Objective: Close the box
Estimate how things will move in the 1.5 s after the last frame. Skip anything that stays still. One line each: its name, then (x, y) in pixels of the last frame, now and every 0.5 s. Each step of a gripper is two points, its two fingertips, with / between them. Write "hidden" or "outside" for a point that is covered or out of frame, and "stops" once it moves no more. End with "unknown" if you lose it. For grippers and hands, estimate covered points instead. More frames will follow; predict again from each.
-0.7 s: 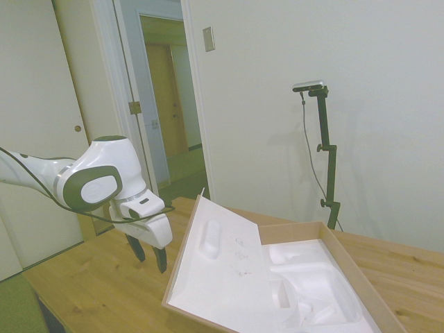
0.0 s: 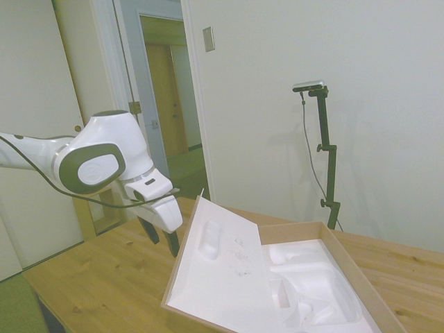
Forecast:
brown cardboard box with hinged lid: (276, 276) (286, 271) (307, 276) (329, 281)
gripper: (178, 251)/(161, 239) (203, 230)/(184, 214) (264, 205)/(239, 186) (257, 201)/(232, 185)

